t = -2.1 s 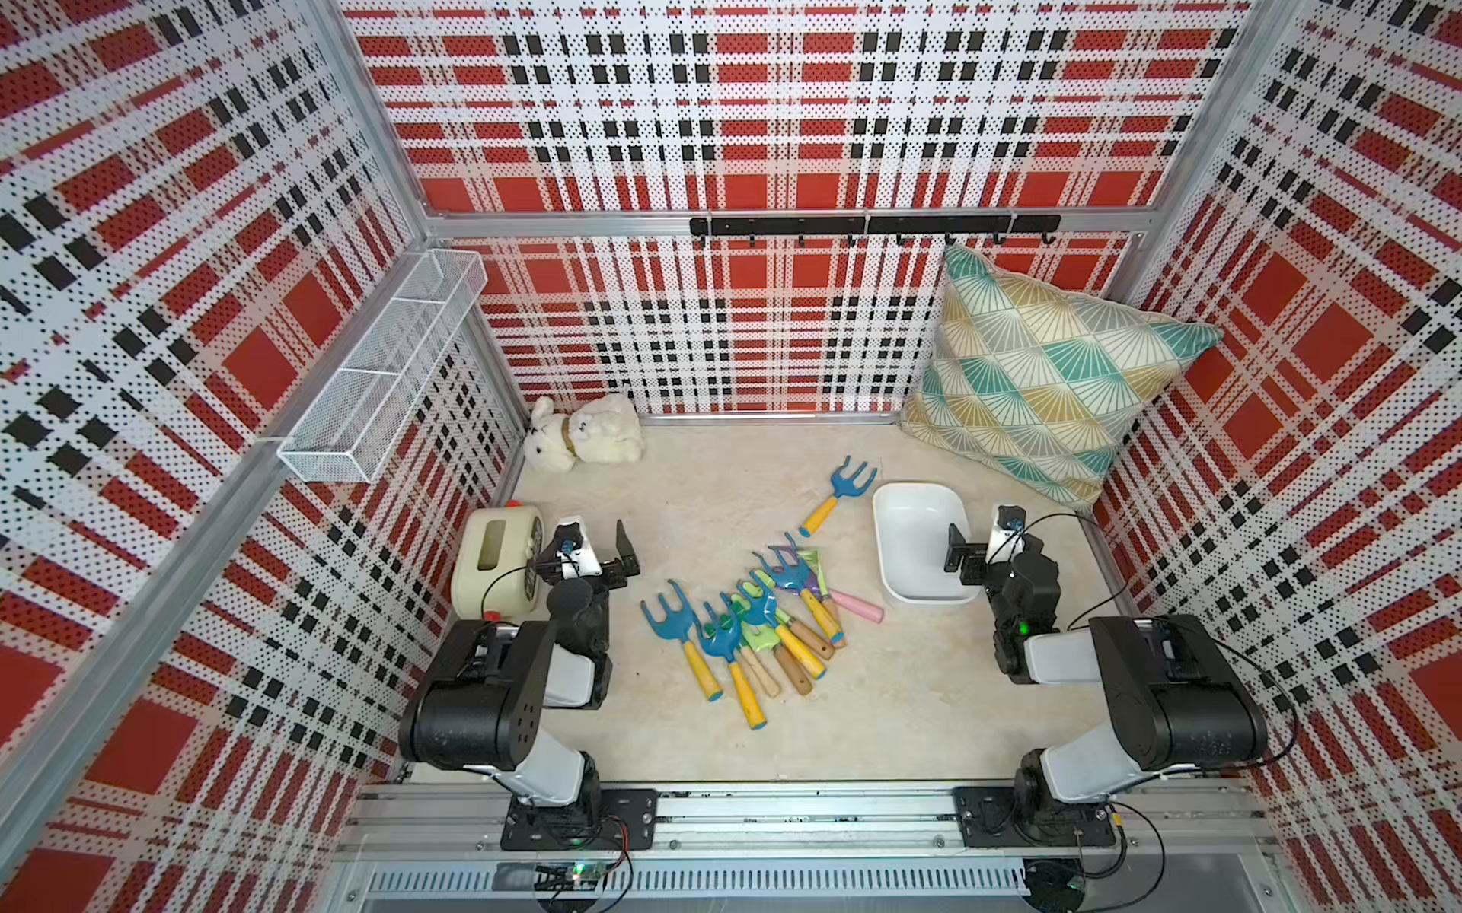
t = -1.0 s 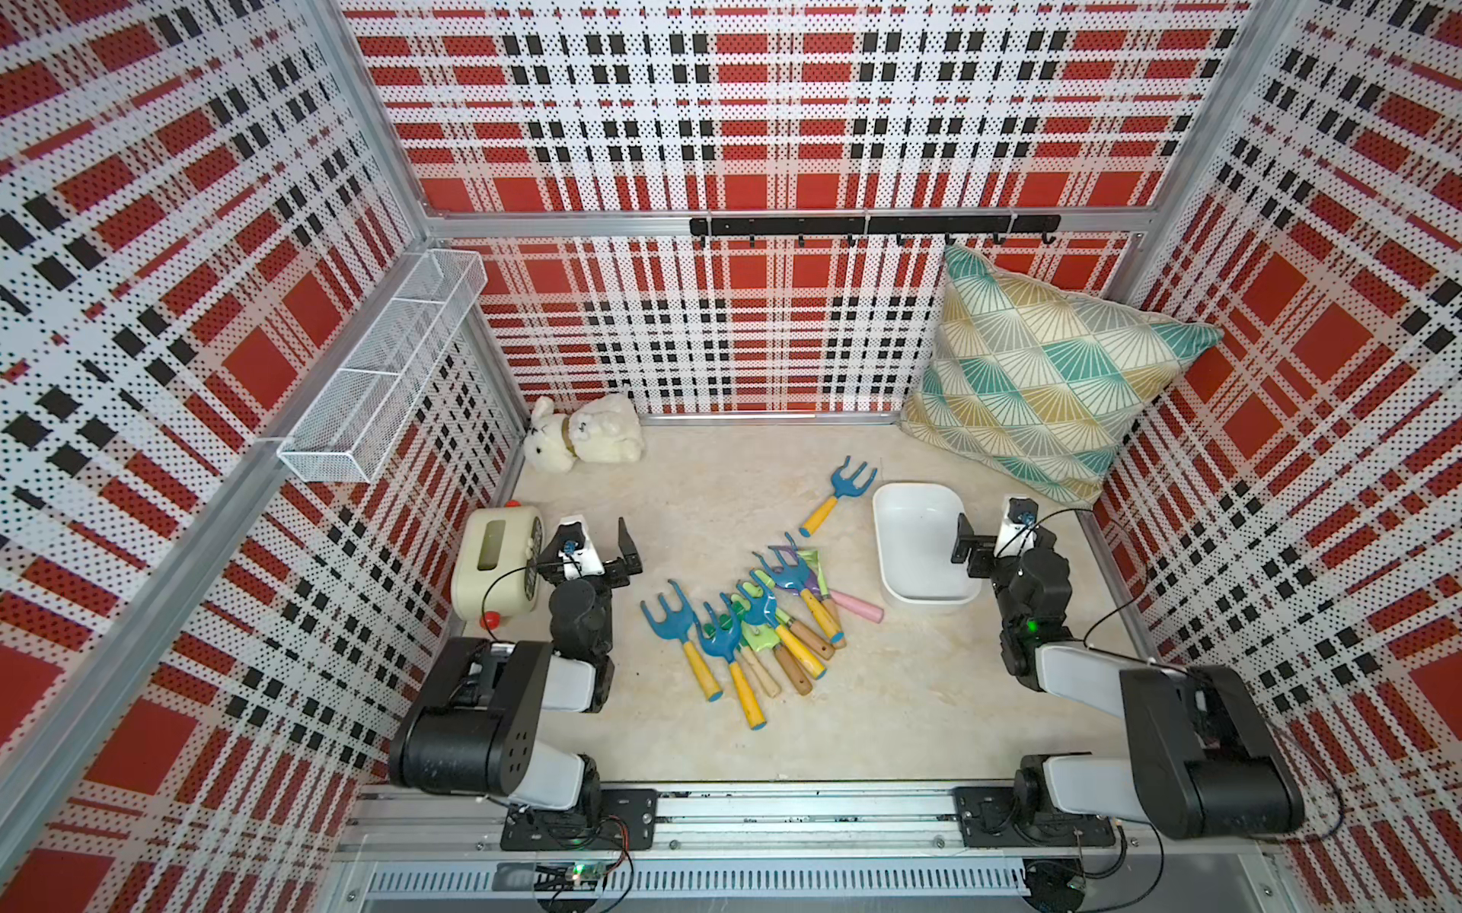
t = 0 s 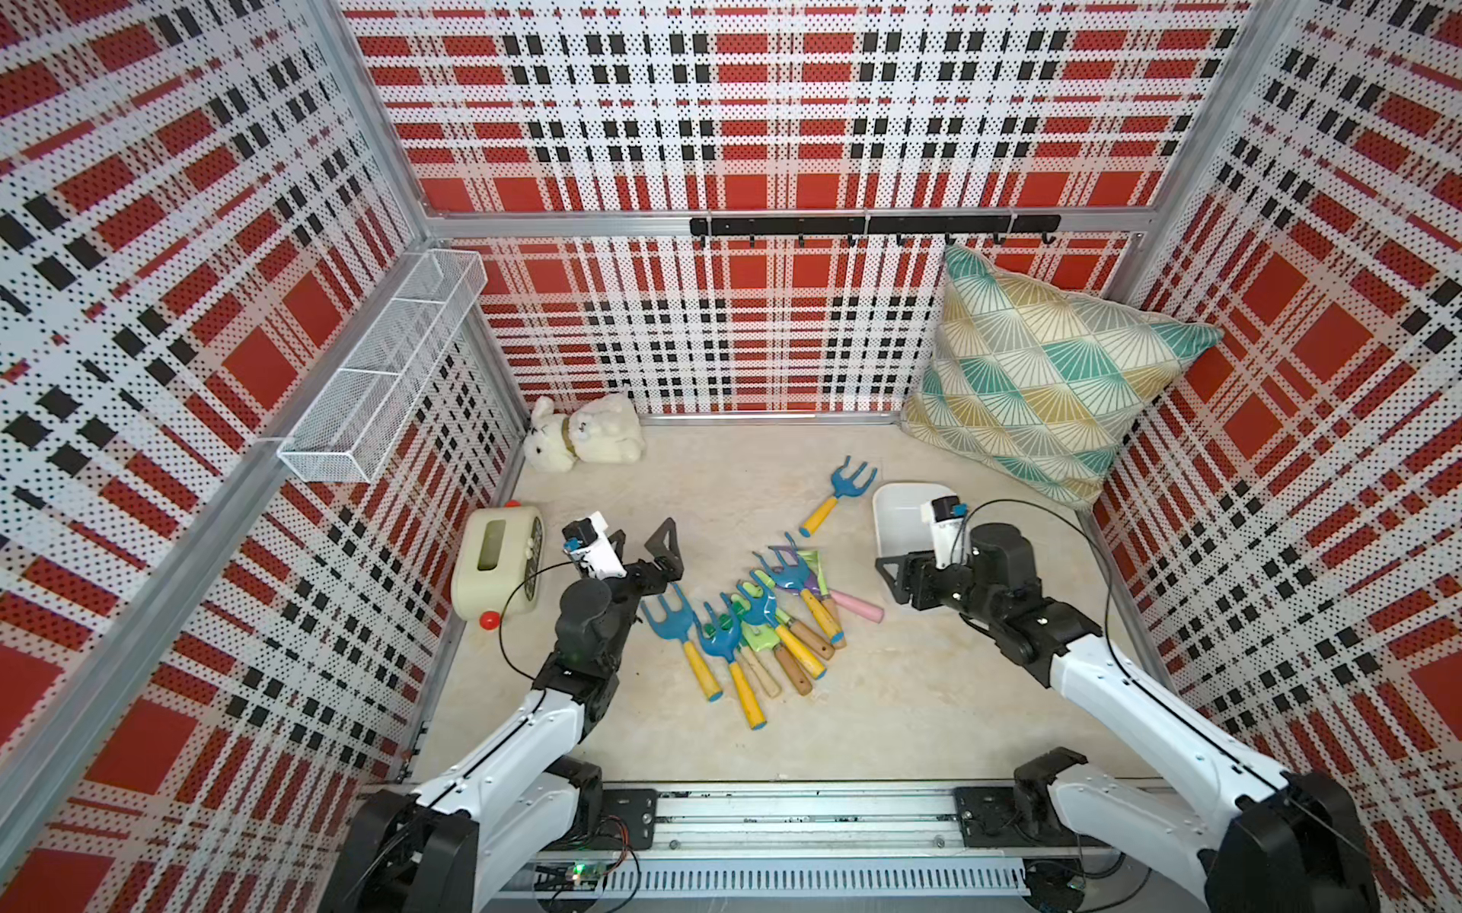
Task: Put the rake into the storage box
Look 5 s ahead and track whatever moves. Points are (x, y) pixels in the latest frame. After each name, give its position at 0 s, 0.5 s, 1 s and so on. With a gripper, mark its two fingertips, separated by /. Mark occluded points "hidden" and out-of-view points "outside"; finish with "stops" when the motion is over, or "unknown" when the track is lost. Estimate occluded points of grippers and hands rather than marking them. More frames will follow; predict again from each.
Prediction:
blue rake with yellow handle: (806, 593) (806, 593) (806, 593) (803, 593) (801, 581) (818, 546) (898, 519) (926, 547) stops
robot's left gripper: (622, 533)/(672, 523) (606, 568)/(640, 544) (612, 569)/(642, 545) (624, 569)/(654, 547) (625, 566)/(662, 547) (623, 568)/(661, 547) (618, 567)/(656, 544) (614, 569)/(653, 545) stops
robot's right gripper: (877, 563)/(908, 558) (803, 614)/(828, 602) (805, 622)/(829, 608) (811, 620)/(823, 613) (808, 620)/(820, 613) (806, 579)/(820, 573) (920, 542)/(935, 544) (919, 567)/(939, 568) (904, 559)/(939, 560) (846, 588)/(876, 581) (832, 620)/(857, 614)

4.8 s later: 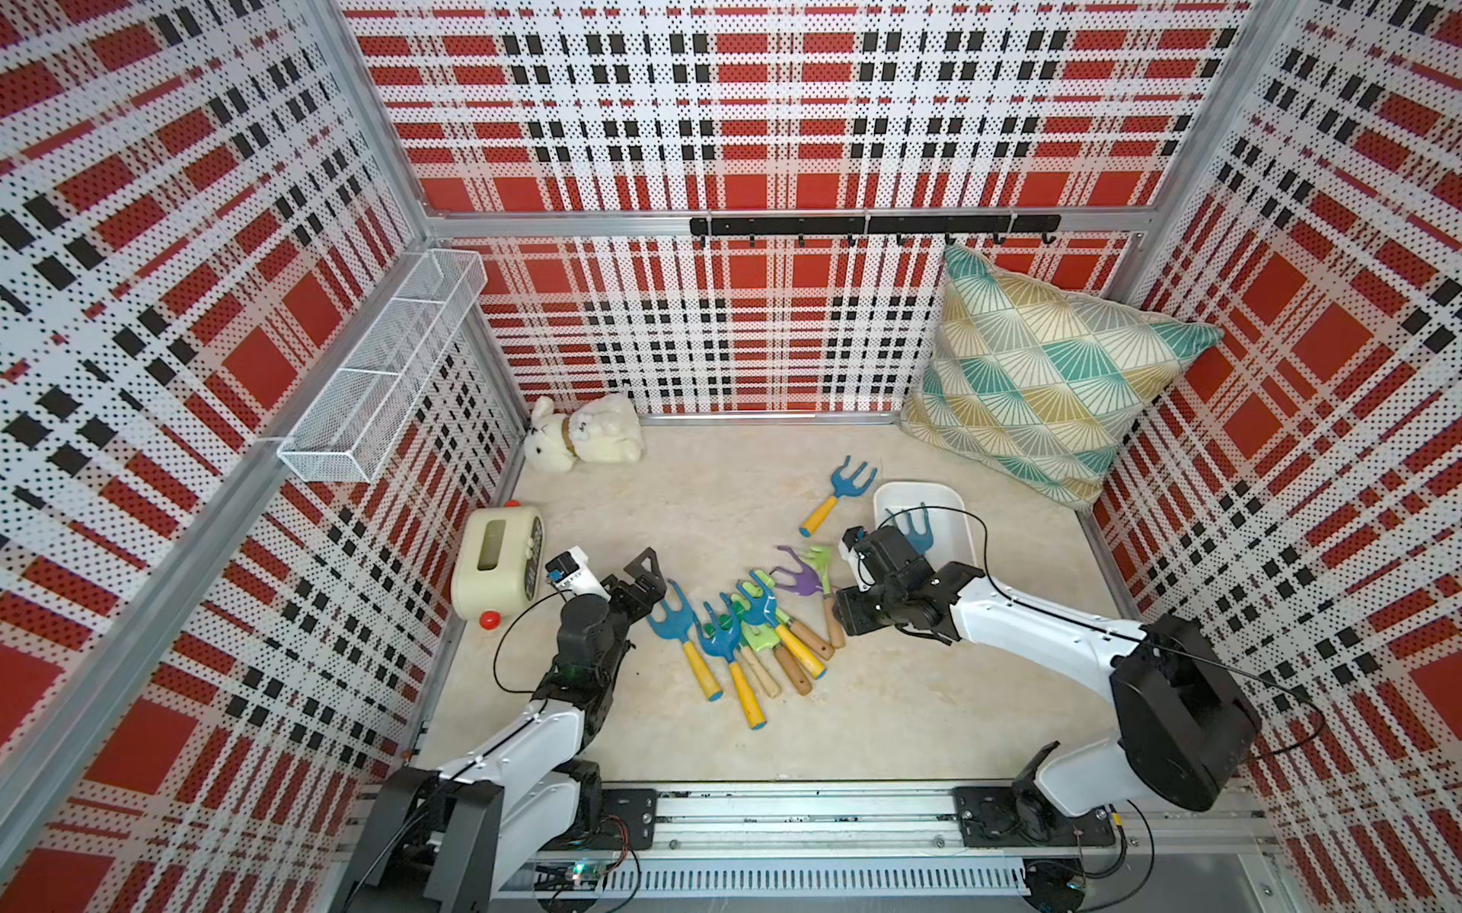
lime rake with wooden handle: (827, 593) (827, 593) (836, 570) (898, 536) (924, 545) stops
blue rake with yellow handle: (683, 639) (683, 639) (683, 639) (683, 639) (683, 639) (683, 639) (683, 639) (683, 639) (691, 637) (692, 637) (703, 616)
robot's left gripper: (614, 578)/(652, 552) (613, 578)/(652, 552) (611, 573)/(650, 547) (609, 573)/(649, 547) (627, 574)/(667, 550) (656, 615)/(674, 601) (666, 644)/(689, 625) (670, 670)/(690, 655) (669, 665)/(690, 652) (688, 653)/(712, 639) (676, 657)/(688, 651)
robot's right gripper: (835, 612)/(861, 605) (816, 615)/(839, 608) (823, 595)/(836, 592) (880, 533)/(894, 533) (890, 532)/(924, 533) (884, 534)/(923, 534) stops

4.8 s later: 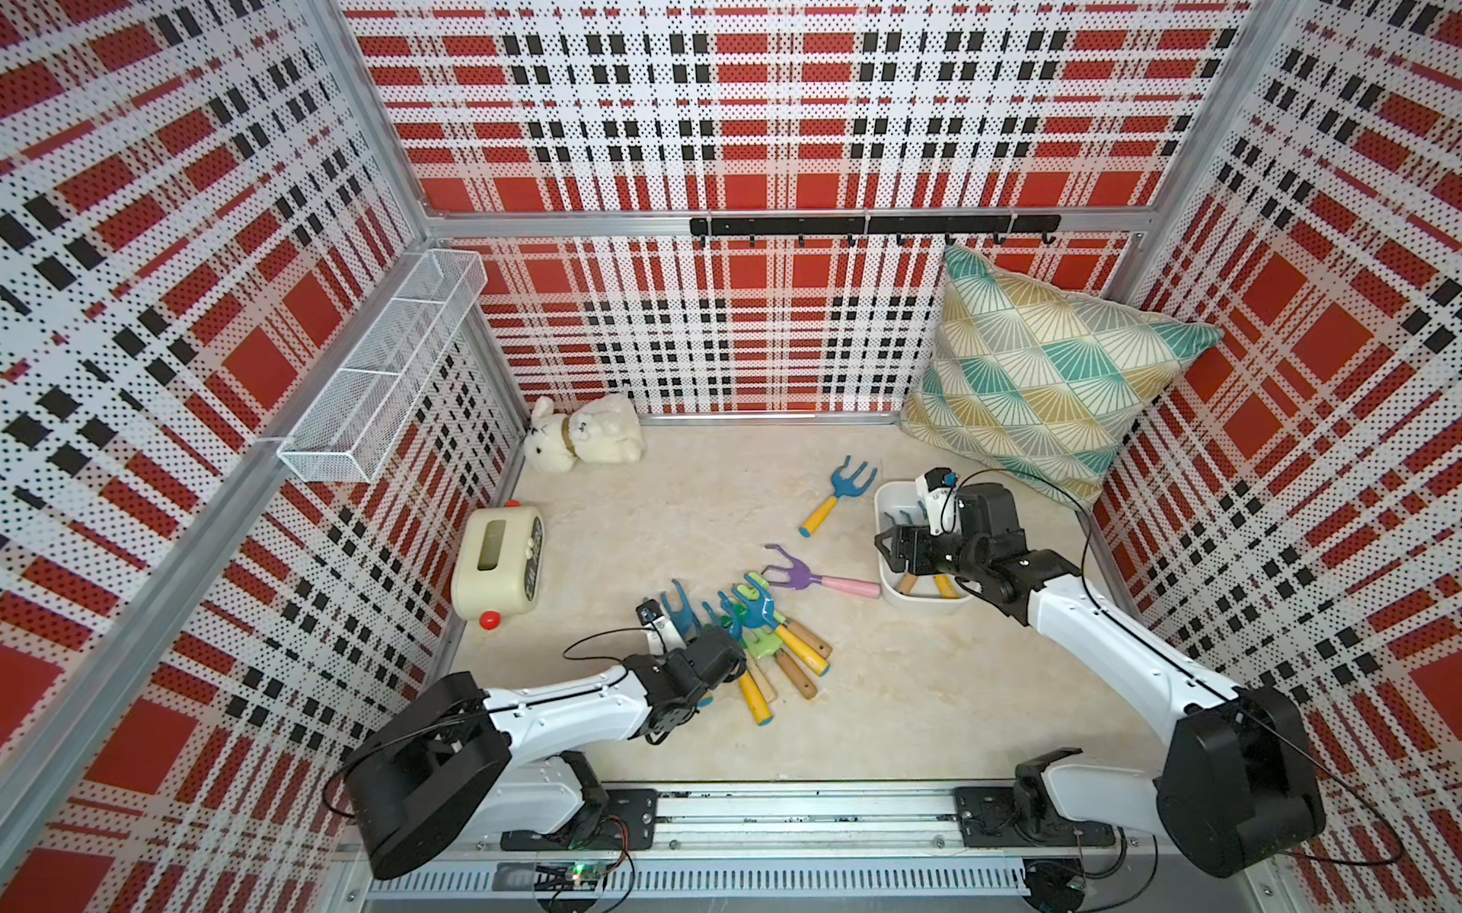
blue rake with yellow handle: (688, 639) (728, 580) (768, 521) (838, 499) (914, 511) (911, 529) stops
robot's left gripper: (676, 665)/(697, 653) (668, 653)/(676, 648) (706, 548)/(716, 544) (869, 492)/(880, 490) (909, 519)/(919, 517) (887, 530)/(927, 522) (772, 505)/(813, 492) (665, 573)/(703, 556) (648, 596)/(683, 575) (648, 602)/(681, 581) (648, 607)/(681, 587)
robot's right gripper: (876, 541)/(914, 539) (873, 541)/(917, 539) (881, 538)/(930, 537) (940, 513)/(1000, 527) (957, 512)/(1018, 532) (957, 514)/(1017, 534) (916, 528)/(961, 533) (820, 609)/(846, 597) (756, 673)/(775, 658) (737, 686)/(756, 672) (725, 686)/(748, 669)

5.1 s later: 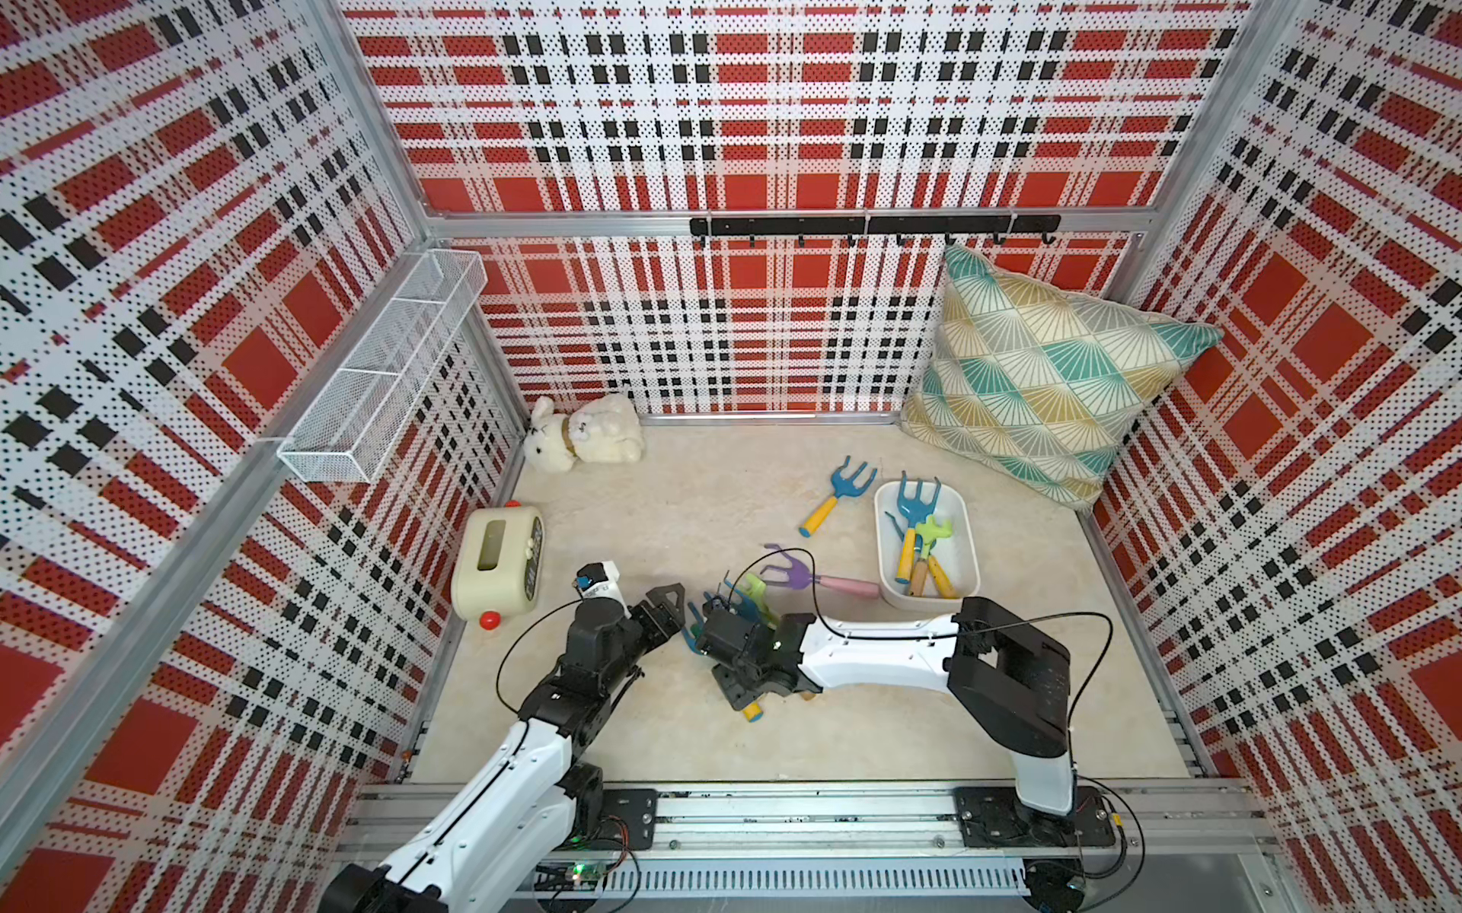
blue rake with yellow handle: (722, 655) (724, 653) (722, 637) (713, 641) (703, 645) (703, 641) (705, 636) (733, 616) (815, 573) (897, 530) (916, 531)
robot's left gripper: (648, 608)/(681, 588) (642, 602)/(674, 581) (630, 601)/(660, 578) (624, 607)/(655, 584) (620, 614)/(651, 589) (609, 620)/(639, 593) (608, 621)/(638, 594) (609, 619)/(639, 593) (615, 623)/(645, 596) (650, 627)/(689, 603) (648, 623)/(686, 599)
robot's right gripper: (724, 687)/(749, 670) (735, 688)/(756, 672) (732, 667)/(754, 653) (713, 661)/(737, 648) (711, 659)/(738, 643) (717, 691)/(734, 676) (721, 686)/(737, 673) (727, 662)/(741, 653) (792, 599)/(806, 594) (907, 548)/(923, 549) (905, 571)/(920, 572)

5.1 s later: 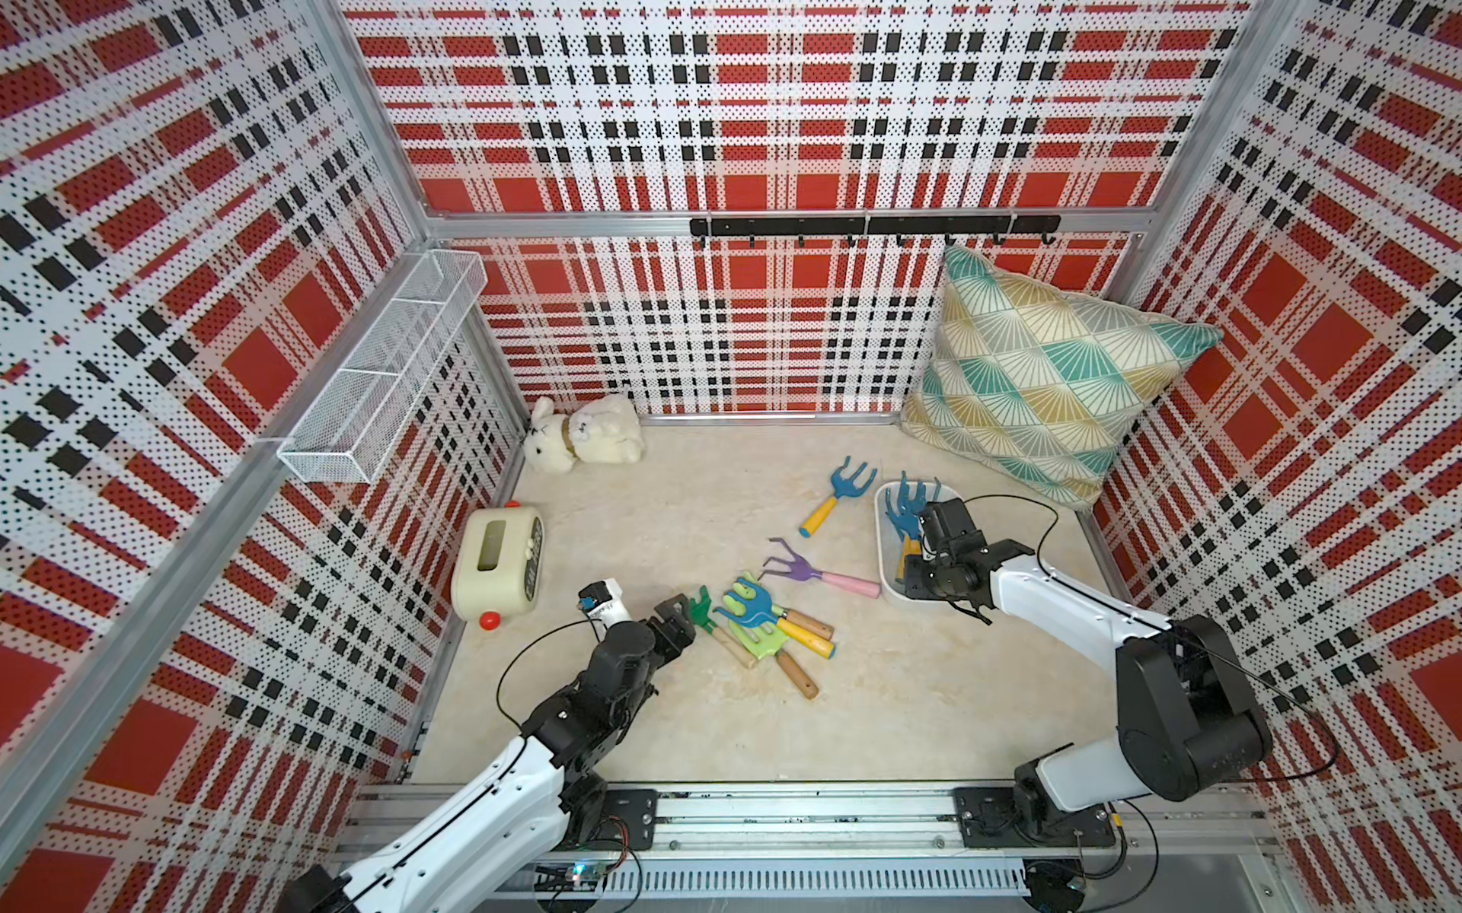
blue rake with yellow handle: (836, 495) (836, 495) (836, 495) (836, 495) (833, 496) (827, 499) (845, 488) (902, 506) (931, 527) stops
robot's left gripper: (646, 622)/(685, 598) (643, 624)/(680, 598) (636, 629)/(672, 600) (633, 627)/(669, 597) (626, 632)/(660, 602) (630, 630)/(662, 601) (641, 626)/(673, 600) (667, 631)/(702, 609) (682, 640)/(720, 618) (681, 642)/(717, 618) (669, 657)/(699, 626)
robot's right gripper: (909, 579)/(927, 580) (895, 559)/(930, 560) (845, 554)/(878, 552) (816, 510)/(861, 508) (805, 510)/(845, 506) (815, 522)/(830, 520) (840, 528)/(855, 527) (924, 545)/(940, 545) (931, 567)/(950, 567) (917, 557)/(960, 559) (836, 605)/(866, 593)

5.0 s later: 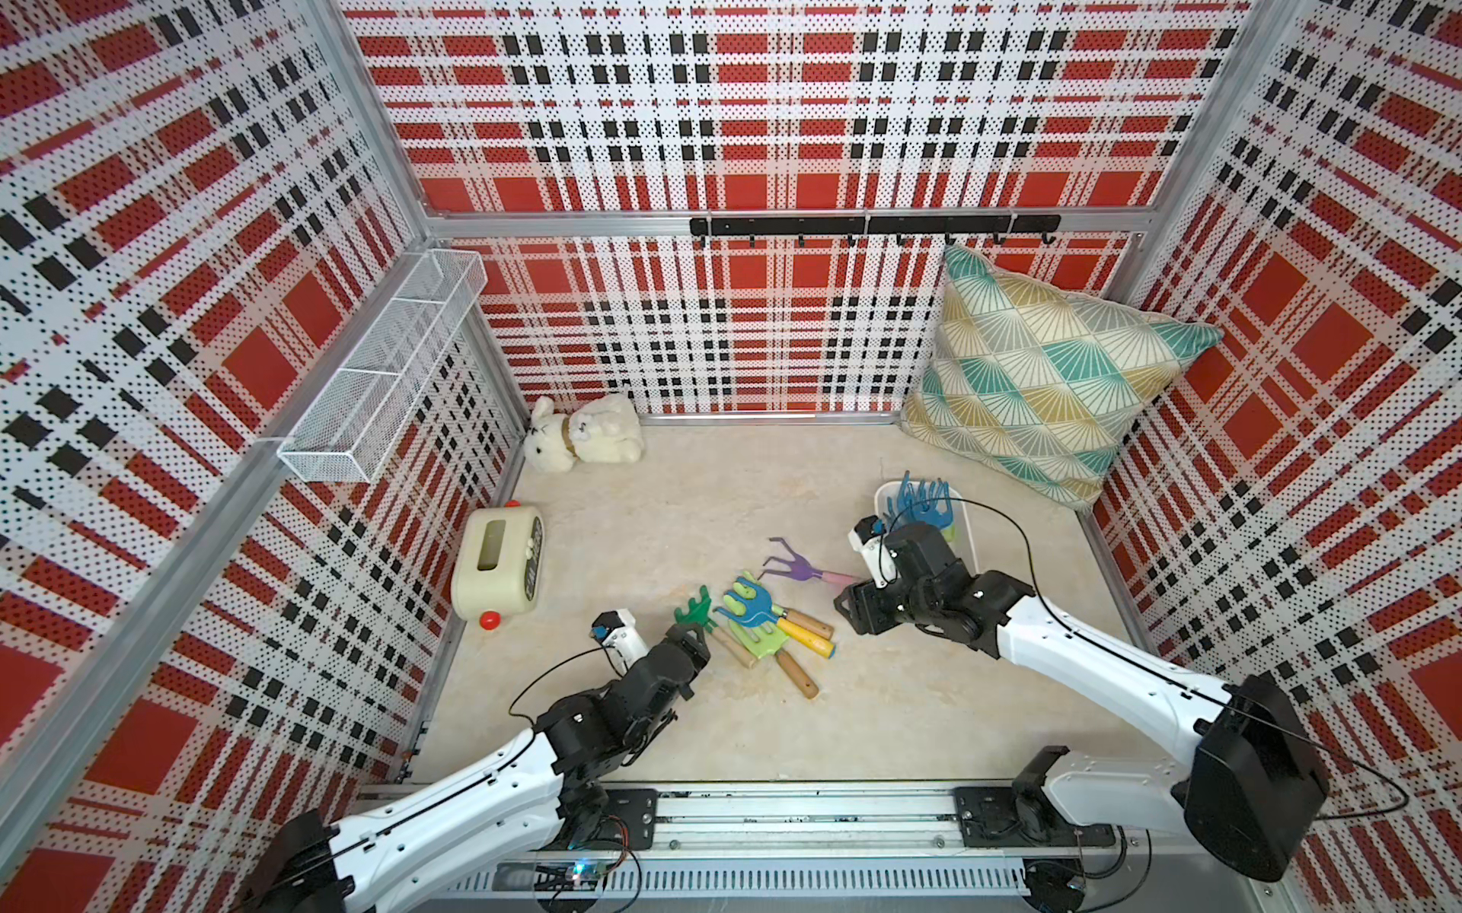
blue rake with yellow handle: (777, 619) (777, 619) (776, 611) (789, 581) (898, 529) stops
robot's left gripper: (669, 657)/(699, 626) (643, 659)/(670, 627) (645, 659)/(671, 628) (645, 654)/(670, 624) (650, 653)/(678, 624) (655, 652)/(685, 624) (654, 654)/(685, 625) (677, 649)/(707, 622) (749, 648)/(778, 623) (775, 668)/(800, 650) (787, 666)/(800, 658)
robot's right gripper: (836, 605)/(866, 593) (817, 651)/(838, 637) (801, 654)/(815, 643) (803, 625)/(817, 617) (897, 566)/(912, 566) (905, 569)/(920, 571) (896, 568)/(925, 571) (897, 546)/(929, 549) (910, 561)/(961, 564) (939, 558)/(990, 567) (944, 557)/(994, 567)

